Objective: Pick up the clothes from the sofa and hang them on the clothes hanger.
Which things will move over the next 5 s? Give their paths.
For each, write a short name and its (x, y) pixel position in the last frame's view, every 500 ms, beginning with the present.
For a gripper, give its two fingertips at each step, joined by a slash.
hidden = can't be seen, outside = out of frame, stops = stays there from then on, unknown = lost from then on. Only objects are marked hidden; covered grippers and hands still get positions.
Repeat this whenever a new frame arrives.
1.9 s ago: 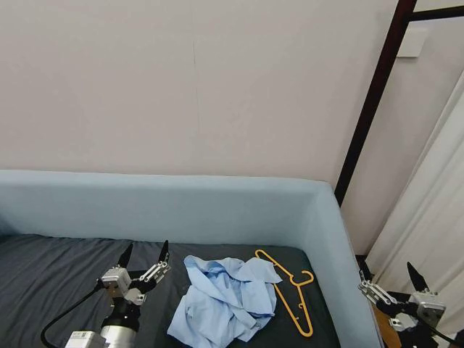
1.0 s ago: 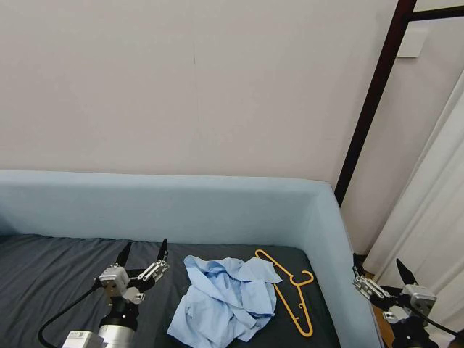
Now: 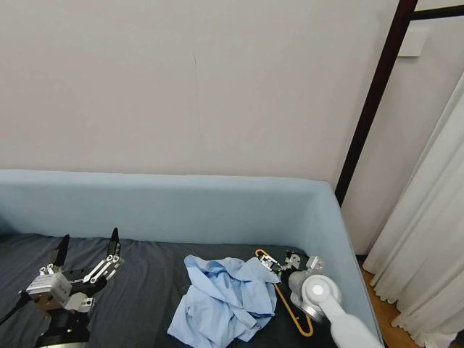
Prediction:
light blue shirt: (224, 299) (224, 299) (224, 299) (224, 299) (223, 298) (230, 284) (237, 267) (245, 249) (240, 265) (234, 281) (233, 284)
robot's left gripper: (70, 238)/(114, 231) (62, 241)/(109, 233) (58, 243)/(105, 234) (55, 243)/(102, 233) (52, 243)/(99, 233) (50, 242)/(97, 231) (43, 238)/(90, 226) (39, 239)/(86, 227) (28, 256)/(74, 243) (37, 262)/(80, 253) (30, 262)/(74, 252)
robot's right gripper: (279, 267)/(263, 252) (280, 279)/(263, 266) (273, 291)/(256, 277) (267, 286)/(257, 279) (261, 275)/(261, 275) (263, 256)/(263, 256) (255, 176)/(255, 176) (240, 228)/(240, 228) (212, 313)/(212, 313) (230, 322)/(219, 325) (254, 255)/(233, 261)

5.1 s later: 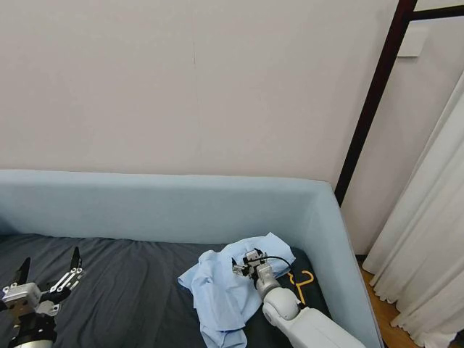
light blue shirt: (233, 284) (233, 284) (233, 284) (233, 284) (233, 284) (233, 284) (235, 277) (237, 265) (240, 254) (242, 196) (265, 166)
robot's left gripper: (29, 261)/(74, 250) (25, 257)/(71, 246) (24, 256)/(70, 245) (26, 257)/(72, 245) (23, 258)/(70, 246) (22, 258)/(69, 246) (19, 258)/(66, 246) (20, 258)/(66, 245) (23, 253)/(68, 239) (10, 250)/(56, 236) (14, 248)/(60, 234)
robot's right gripper: (255, 250)/(234, 258) (256, 248)/(238, 255) (261, 250)/(253, 253) (257, 253)/(257, 253) (257, 253)/(257, 253) (260, 252)/(252, 254) (260, 252)/(256, 253) (259, 247)/(259, 247) (249, 153)/(249, 153) (254, 82)/(254, 82) (293, 29)/(293, 29)

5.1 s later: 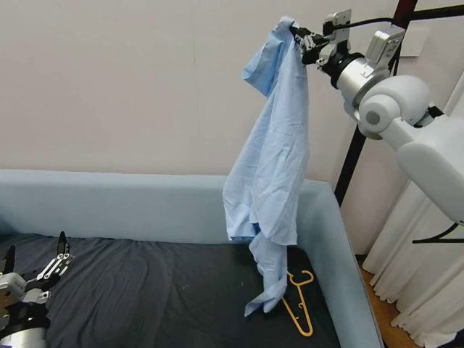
light blue shirt: (270, 161) (255, 255) (243, 293) (237, 294) (232, 294) (231, 294) (231, 294) (231, 294) (231, 291) (232, 288) (235, 274)
robot's left gripper: (13, 249)/(60, 235) outside/(48, 238) outside/(36, 237) outside/(44, 236) outside/(47, 234) outside/(42, 234) outside/(39, 234) outside/(37, 234) outside/(40, 235) (46, 279)/(85, 268) (103, 279)/(134, 278)
robot's right gripper: (288, 35)/(288, 35) (202, 200)/(202, 200) (178, 268)/(177, 269) (199, 289)/(184, 296) (252, 229)/(233, 241) (276, 240)/(260, 249) (278, 247)/(263, 257) (272, 250)/(264, 256) (269, 253)/(269, 253) (256, 214)/(256, 214) (246, 189)/(246, 189)

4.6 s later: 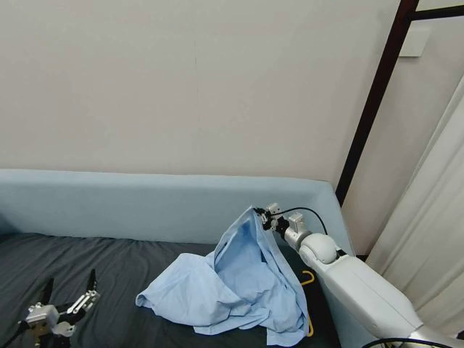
light blue shirt: (232, 288) (236, 271) (240, 254) (240, 250) (240, 251) (239, 251) (239, 251) (239, 251) (230, 238) (207, 204) (187, 175)
robot's left gripper: (56, 282)/(93, 274) (119, 273)/(149, 273) (153, 258)/(182, 263) (189, 253)/(215, 263) (211, 247)/(236, 257) (211, 249)/(236, 256) (220, 244)/(244, 248) (224, 244)/(235, 245) (219, 246)/(219, 246) (149, 162)/(149, 162) (128, 99)/(128, 99)
robot's right gripper: (256, 207)/(256, 207) (242, 181)/(242, 181) (246, 142)/(246, 142) (245, 144)/(245, 144) (242, 142)/(242, 142) (242, 142)/(242, 142) (241, 144)/(241, 144) (241, 144)/(241, 144) (249, 143)/(249, 143) (259, 99)/(259, 99) (287, 65)/(287, 65)

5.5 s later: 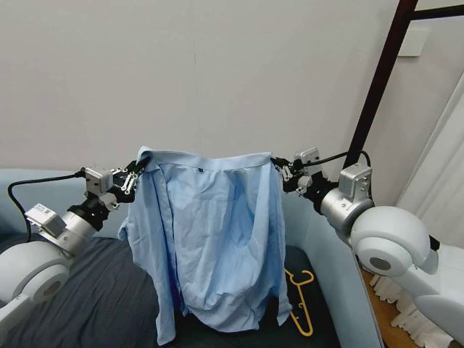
light blue shirt: (207, 237) (205, 207) (212, 250) (210, 276) (204, 289) (204, 290) (204, 289) stops
orange clothes hanger: (289, 291) (289, 291) (289, 291) (289, 291) (289, 291) (289, 291) (289, 291) (289, 291) (289, 292) (292, 267) (279, 235)
robot's left gripper: (146, 158)/(146, 158) (132, 128)/(133, 128) (157, 176)/(158, 176) (160, 222)/(160, 222) (153, 227)/(153, 227) (157, 223)/(157, 223) (156, 220)/(156, 220) (155, 219)/(155, 219) (154, 217)/(154, 218) (154, 216)/(154, 216) (154, 214)/(154, 214)
robot's right gripper: (273, 159)/(273, 159) (287, 103)/(287, 103) (266, 187)/(266, 187) (237, 223)/(237, 223) (267, 261)/(256, 263) (314, 276)/(292, 280) (314, 289)/(295, 292) (308, 292)/(299, 293) (305, 296)/(300, 297) (302, 289)/(301, 289) (306, 220)/(304, 220)

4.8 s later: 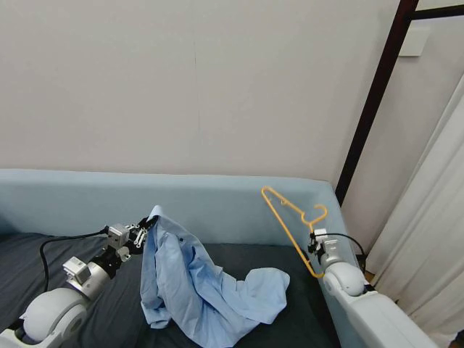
orange clothes hanger: (297, 228) (251, 246) (229, 251) (228, 253) (228, 260) (229, 267) (226, 266) (217, 262) (214, 266) (228, 262) (223, 251)
robot's left gripper: (154, 216)/(154, 216) (149, 210)/(149, 210) (148, 202)/(148, 202) (162, 214)/(163, 214) (166, 218)/(166, 218) (167, 216)/(168, 216) (168, 219)/(169, 219) (164, 225)/(165, 225) (164, 230)/(165, 230) (162, 228)/(162, 228) (170, 235)/(170, 235)
robot's right gripper: (313, 237)/(312, 237) (279, 238)/(278, 239) (255, 256)/(254, 258) (254, 248)/(253, 249) (261, 260)/(260, 261) (251, 274)/(250, 275) (267, 263)/(266, 264) (247, 263)/(245, 264) (235, 262)/(234, 263) (255, 265)/(254, 266) (244, 253)/(243, 254)

